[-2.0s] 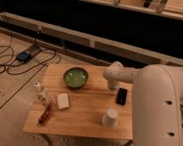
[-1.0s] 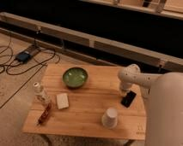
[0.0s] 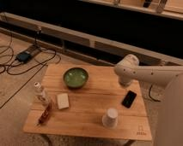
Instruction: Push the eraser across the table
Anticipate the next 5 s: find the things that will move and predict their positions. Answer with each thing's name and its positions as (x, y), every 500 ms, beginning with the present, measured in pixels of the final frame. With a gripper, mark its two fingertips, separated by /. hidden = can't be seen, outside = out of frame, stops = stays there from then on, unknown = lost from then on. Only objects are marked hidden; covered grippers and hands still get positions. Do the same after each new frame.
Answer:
black eraser: (129, 99) (129, 99) (129, 99) (129, 99) (129, 99) (129, 99) (129, 99) (130, 100) (138, 104) stops
robot's right gripper: (123, 90)/(123, 89) (119, 87)/(119, 86) (113, 89)/(113, 88) (113, 95)/(114, 94) (118, 98)/(119, 98) (118, 99)/(118, 98) (118, 98)/(118, 98) (121, 99)/(122, 98) (132, 103)/(132, 102) (128, 101)/(128, 100) (128, 102)/(128, 101)

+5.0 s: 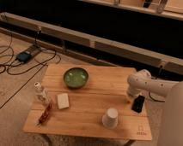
black eraser: (138, 104) (138, 104) (138, 104) (138, 104) (138, 104) (138, 104) (139, 105) (141, 105) (143, 106) (144, 107) hidden
robot's right gripper: (128, 102)/(128, 101) (128, 102)/(128, 101) (117, 100)/(118, 99) (115, 99)/(115, 98) (119, 98)/(119, 98) (124, 100)/(125, 99) (131, 102)/(131, 101) (133, 102)/(133, 101) (135, 102)/(135, 101) (137, 103)/(137, 102) (137, 101)/(138, 100)

